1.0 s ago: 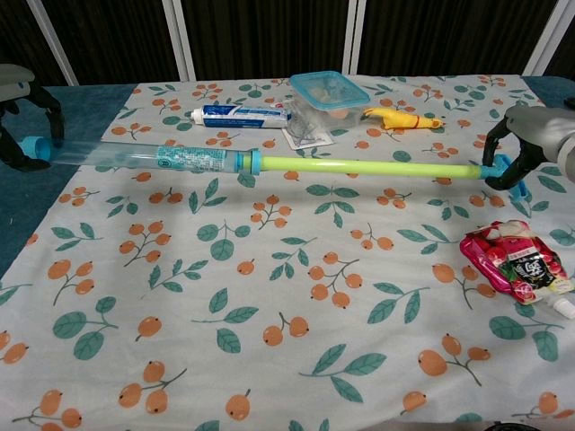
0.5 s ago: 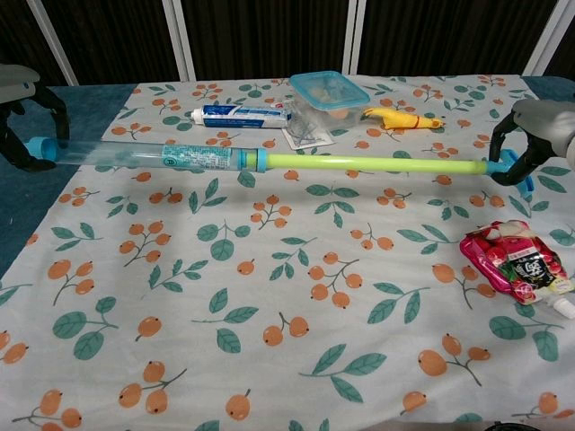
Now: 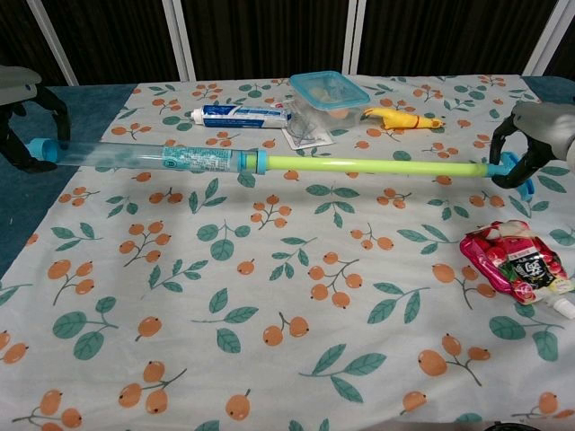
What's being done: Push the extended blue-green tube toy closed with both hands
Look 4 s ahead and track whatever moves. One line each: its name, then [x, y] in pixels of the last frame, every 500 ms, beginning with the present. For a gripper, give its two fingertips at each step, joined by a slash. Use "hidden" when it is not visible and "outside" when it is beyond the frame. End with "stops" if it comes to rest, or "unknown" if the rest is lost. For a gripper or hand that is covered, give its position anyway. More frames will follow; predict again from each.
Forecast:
blue-green tube toy: [270, 163] [274, 161] [283, 160] [293, 165] [297, 168] [299, 169] [307, 194] [311, 216] [311, 219]
left gripper: [56, 167]/[65, 148] [82, 167]/[90, 149] [131, 167]/[138, 148] [162, 176]/[168, 153] [173, 180]/[180, 157] [187, 182]/[192, 158] [187, 185]/[200, 149] [129, 179]/[151, 115] outside
right gripper: [492, 179]/[493, 164] [475, 177]/[475, 162] [448, 179]/[447, 163] [436, 180]/[435, 165] [433, 182]/[432, 166] [430, 185]/[430, 169] [436, 188]/[425, 154] [479, 180]/[461, 114] outside

